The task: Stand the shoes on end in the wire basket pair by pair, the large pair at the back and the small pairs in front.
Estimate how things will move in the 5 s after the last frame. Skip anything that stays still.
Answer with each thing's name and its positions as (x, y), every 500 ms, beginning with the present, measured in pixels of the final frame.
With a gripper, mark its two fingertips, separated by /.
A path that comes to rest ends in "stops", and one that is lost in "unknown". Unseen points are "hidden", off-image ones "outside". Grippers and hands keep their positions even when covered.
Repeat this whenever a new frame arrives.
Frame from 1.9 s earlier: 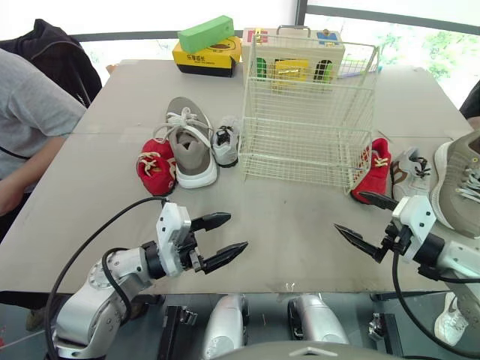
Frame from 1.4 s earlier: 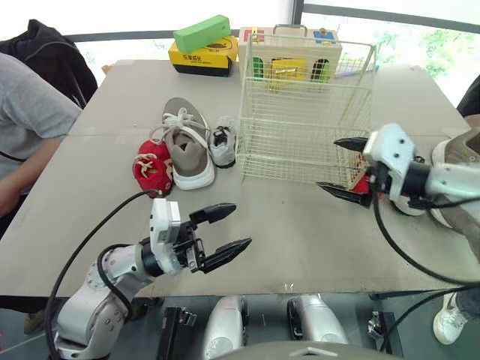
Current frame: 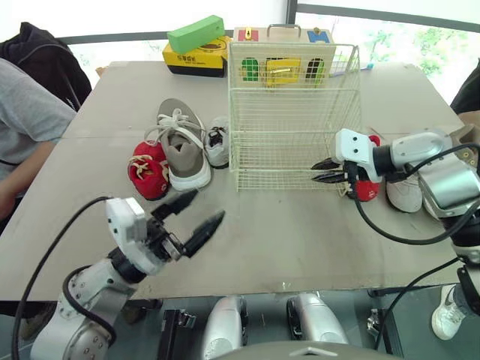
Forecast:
cream wire basket: (294, 116) (303, 116) (303, 116) (304, 114) (305, 114) (306, 113) stops
large grey sneaker: (184, 145) (189, 142) (187, 138) (217, 114) (298, 71) (327, 69) (323, 89) (321, 91) (320, 91) (313, 52) (292, 35)
large grey sneaker: (455, 176) (463, 184) (464, 183) (465, 183) (467, 185) (468, 185) (468, 185) (466, 183) (465, 181) (467, 184) (468, 184)
small white sneaker: (403, 178) (411, 182) (411, 182) (413, 181) (416, 180) stops
small red shoe: (149, 170) (155, 167) (153, 166) (152, 165) (154, 166) stops
left gripper: (198, 191)/(224, 211) (159, 159)/(193, 164) (172, 143)/(194, 148) (196, 127)/(205, 127) (249, 94)/(255, 88) (239, 46)/(270, 57) (206, 9)/(264, 51) (244, 51)/(272, 117) (248, 98)/(268, 157) (241, 113)/(268, 137) (267, 88)/(285, 91)
right gripper: (311, 168)/(311, 178) (316, 144)/(309, 185) (319, 149)/(307, 192) (329, 121)/(317, 156) (351, 60)/(344, 78) (365, 40)/(358, 53) (369, 46)/(363, 63) (358, 53)/(355, 78) (340, 56)/(345, 85) (348, 33)/(346, 48) (336, 35)/(330, 48)

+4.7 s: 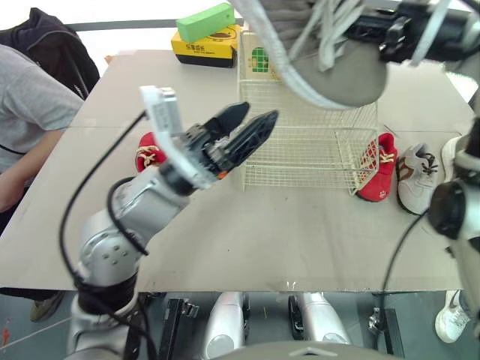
cream wire basket: (308, 110) (307, 110) (307, 110) (305, 110) (306, 110) (309, 109) (308, 108) (307, 108) (308, 110) (300, 110) (297, 111)
large grey sneaker: (307, 26) (281, 41) (259, 2) (281, 30) (297, 52) (302, 59) (301, 58) (300, 59) (301, 61) (291, 62) (289, 63)
large grey sneaker: (468, 184) (467, 184) (467, 184) (467, 183) (467, 184) (468, 184) (467, 184) (467, 184) (466, 185) (461, 178) (459, 177)
small white sneaker: (417, 178) (416, 178) (416, 178) (415, 178) (416, 178) (418, 179) (417, 179) (416, 179) (416, 180) (409, 176) (406, 175)
left gripper: (248, 104)/(277, 112) (279, 77)/(290, 77) (240, 0)/(247, 0) (254, 32)/(262, 52) (253, 40)/(264, 73) (257, 27)/(277, 57) (272, 33)/(302, 52) (270, 61)/(297, 78) (306, 135)/(320, 162) (320, 159)/(333, 194) (321, 176)/(332, 217)
right gripper: (349, 19)/(344, 31) (327, 47)/(321, 59) (365, 58)/(335, 79) (378, 88)/(347, 110) (384, 108)/(353, 131) (376, 113)/(348, 136) (374, 115)/(346, 140) (403, 129)/(376, 146) (478, 149)/(458, 162) (478, 162)/(463, 173) (478, 165)/(464, 173)

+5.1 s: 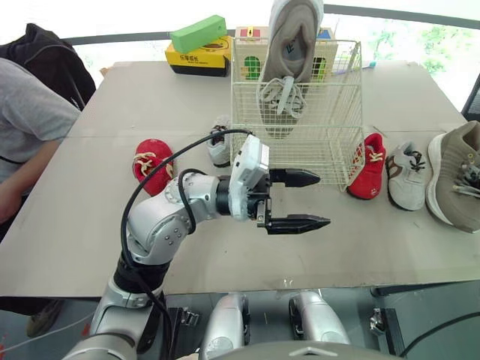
cream wire basket: (297, 111) (287, 110) (289, 110) (287, 111) (277, 111) (278, 110) (275, 110) (270, 110) (271, 109) (276, 109) (283, 109)
large grey sneaker: (289, 64) (276, 63) (276, 63) (273, 63) (261, 65) (261, 65) (256, 65) (244, 63) (243, 63) (247, 62) (254, 61)
large grey sneaker: (458, 177) (461, 26) (395, 24) (338, 22) (319, 24) (321, 30) (319, 39) (304, 46) (300, 50) (303, 51) (308, 53)
small white sneaker: (221, 142) (213, 144) (213, 144) (211, 144) (203, 146) (204, 146) (200, 146) (197, 146) (198, 145) (201, 144) (207, 142)
small red shoe: (153, 168) (144, 173) (144, 173) (143, 174) (136, 178) (136, 178) (133, 180) (129, 181) (129, 180) (131, 178) (137, 175)
left gripper: (320, 178)/(331, 221) (304, 166)/(320, 200) (271, 156)/(292, 186) (246, 149)/(269, 174) (246, 152)/(269, 177) (239, 157)/(263, 180) (228, 159)/(252, 182) (229, 157)/(253, 180) (229, 157)/(253, 179) (229, 157)/(252, 179) (214, 158)/(239, 174)
right gripper: (477, 165)/(463, 172) outside outside (375, 0)/(367, 1) (353, 1)/(345, 6) (348, 12)/(340, 17) (338, 34)/(330, 40) (322, 46)/(314, 52) (318, 53)/(311, 59) (323, 55)/(315, 61) (330, 64)/(316, 80)

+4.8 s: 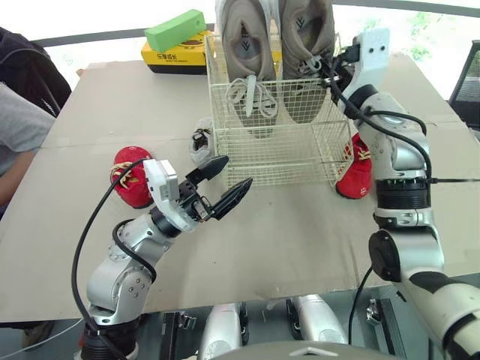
cream wire basket: (278, 109) (290, 109) (295, 109) (295, 108) (301, 108) (304, 106) (302, 104) (304, 105) (307, 106) stops
large grey sneaker: (250, 61) (262, 61) (268, 61) (267, 60) (272, 59) (275, 56) (273, 54) (274, 55) (278, 57) (281, 57) (281, 58)
large grey sneaker: (305, 52) (313, 55) (318, 57) (317, 57) (324, 56) (329, 53) (327, 52) (327, 54) (330, 56) stops
small white sneaker: (203, 142) (213, 142) (217, 142) (195, 125) (246, 120) (289, 146) (297, 149) (287, 127) (279, 90) (277, 65) (273, 82)
small red shoe: (133, 177) (143, 172) (148, 169) (148, 168) (153, 166) (154, 165) (151, 165) (154, 163) (158, 161) stops
left gripper: (229, 157)/(252, 178) (192, 158)/(220, 166) (195, 154)/(219, 158) (186, 140)/(199, 141) (215, 134)/(221, 146) (255, 137)/(254, 152) (247, 109)/(246, 155) (254, 117)/(258, 141) (259, 105)/(267, 107) (254, 75)/(261, 77) (253, 89)/(259, 93)
right gripper: (325, 57)/(317, 63) (336, 75)/(315, 105) (335, 125)/(313, 170) (330, 146)/(310, 196) (317, 84)/(298, 143) (303, 101)/(297, 144) (309, 119)/(301, 141) (306, 115)/(296, 126) (323, 107)/(304, 124) (362, 113)/(326, 144) (380, 138)/(342, 170)

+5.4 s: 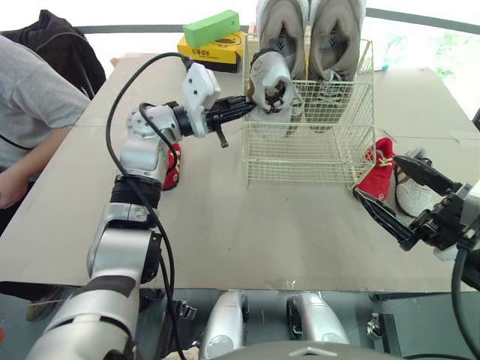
small white sneaker: (270, 95) (269, 106) (269, 110) stops
small white sneaker: (414, 183) (414, 183) (414, 182) (418, 184) (409, 173) (379, 143) (349, 113) (331, 107) (327, 112) (330, 113) (331, 113)
small red shoe: (161, 160) (162, 161) (161, 161) (164, 161) (165, 162) (164, 162) (162, 163) (162, 164) (161, 164) (173, 145) (198, 98)
left gripper: (252, 100)/(257, 105) (260, 129)/(267, 154) (275, 166)/(283, 206) (279, 175)/(290, 217) (275, 179)/(288, 219) (259, 174)/(274, 209) (243, 169)/(260, 199) (200, 163)/(224, 178) (150, 167)/(179, 160) (159, 160)/(180, 153) (172, 115)/(187, 114)
right gripper: (394, 157)/(354, 190) (412, 158)/(381, 182) (443, 160)/(420, 170) (441, 157)/(425, 177) (426, 146)/(415, 168) (393, 122)/(384, 137) (360, 98)/(354, 106) (358, 109)/(337, 132) (344, 128)/(321, 169) (330, 133)/(309, 177) (337, 106)/(313, 155)

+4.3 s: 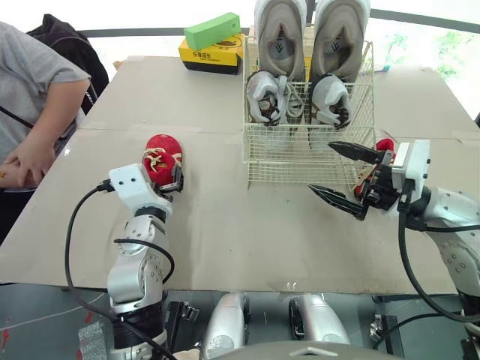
small red shoe: (163, 164) (188, 117) (213, 70) (284, 116) (307, 145) (306, 148) (306, 121) (297, 127) (278, 183) (303, 236) (305, 237)
left gripper: (154, 178)/(177, 168) (167, 133)/(185, 129) (180, 87)/(192, 90) (247, 109)/(250, 122) (279, 122)/(276, 137) (280, 113)/(278, 136) (255, 79)/(256, 139) (258, 124)/(267, 136) (266, 134)/(275, 146) (273, 159)/(277, 186) (280, 199)/(273, 238)
right gripper: (328, 144)/(307, 185) (334, 117)/(312, 164) (341, 89)/(316, 143) (337, 65)/(317, 112) (318, 112)/(311, 132) (317, 129)/(313, 137) (325, 106)/(320, 113) (324, 96)/(319, 99) (316, 125)/(309, 134) (327, 175)/(311, 207) (334, 205)/(321, 245)

